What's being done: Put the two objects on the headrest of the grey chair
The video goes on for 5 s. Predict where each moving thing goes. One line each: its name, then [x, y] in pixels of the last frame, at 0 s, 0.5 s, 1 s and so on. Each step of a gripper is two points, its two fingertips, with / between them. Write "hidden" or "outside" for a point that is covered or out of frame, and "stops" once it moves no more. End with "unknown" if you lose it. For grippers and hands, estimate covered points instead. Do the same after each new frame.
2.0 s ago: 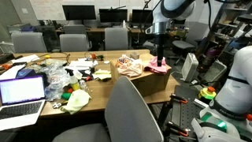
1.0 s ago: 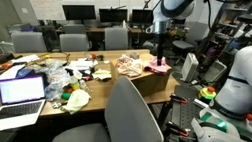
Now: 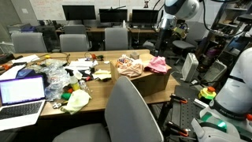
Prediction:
pink cloth: [156, 65] [156, 65] [156, 65] [156, 65] [156, 65] [156, 66] [156, 66] [156, 66] [156, 65] [153, 64] [151, 58]
gripper: [161, 57]/[157, 57] [160, 54]/[153, 55] [160, 55]/[152, 56] [164, 58]/[155, 58] [163, 61]/[153, 61] [162, 64]/[153, 63] [161, 65]/[152, 64] [158, 66]/[154, 66] [155, 65]/[154, 65] [152, 60]/[151, 60] [151, 54]/[150, 54]

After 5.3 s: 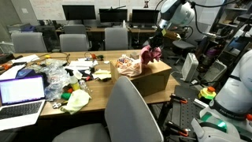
pink cloth: [150, 54] [149, 54] [149, 53] [149, 59] [148, 64] [147, 68] [145, 71] [145, 73] [145, 74] [141, 73] [138, 71]
gripper: [151, 51]/[150, 51] [148, 48]/[147, 48] [151, 51]/[150, 51] [152, 55]/[152, 55] [151, 59]/[152, 60] [150, 63]/[150, 64] [149, 65]/[149, 66] [149, 66]/[150, 68] [149, 67]/[150, 69] [145, 67]/[146, 68] [142, 64]/[143, 65]

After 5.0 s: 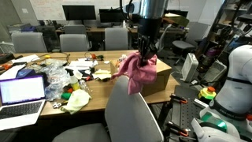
pink cloth: [138, 71] [134, 78] [129, 94] stops
gripper: [142, 64]/[143, 65] [141, 60]/[143, 62] [140, 56]/[145, 63] [141, 50]/[146, 58] [147, 44]/[146, 48] [144, 42]/[141, 45] [138, 40]/[132, 43] [137, 46]/[130, 49] [137, 53]/[130, 55] [135, 60]/[128, 61] [136, 64]/[129, 66]

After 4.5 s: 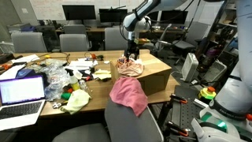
peach printed garment: [130, 66] [130, 66] [130, 67] [130, 67] [129, 67] [128, 65] [130, 62] [132, 52] [135, 45] [139, 45] [142, 47]
gripper: [135, 60]/[128, 62] [136, 65]/[129, 67] [136, 67]/[129, 70] [134, 69]/[131, 71] [132, 68]/[131, 68] [131, 60]/[131, 60] [133, 54]/[132, 54] [134, 41]/[133, 41] [138, 31]/[137, 31] [141, 31]/[140, 31] [145, 32]/[145, 33]

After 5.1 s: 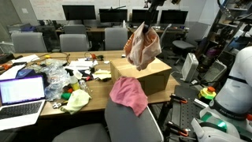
peach printed garment: [143, 47] [142, 50] [141, 53] [139, 56] [137, 56] [134, 60] [133, 66] [132, 71] [132, 75] [132, 78] [131, 81]
gripper: [145, 32]/[145, 33] [145, 33]/[145, 33] [144, 38]/[144, 39] [143, 41]/[143, 42] [140, 40]/[140, 41] [137, 45]/[138, 45] [135, 51]/[135, 52] [134, 57]/[134, 58] [134, 63]/[134, 63] [134, 67]/[134, 68] [133, 73]/[133, 74]

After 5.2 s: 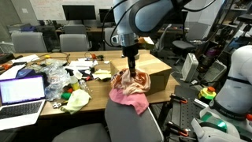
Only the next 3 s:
gripper: [133, 75]/[133, 75] [133, 75]/[133, 76] [132, 73]/[133, 77] [131, 69]/[132, 78] [130, 61]/[130, 69] [134, 49]/[131, 56] [145, 46]/[140, 50]

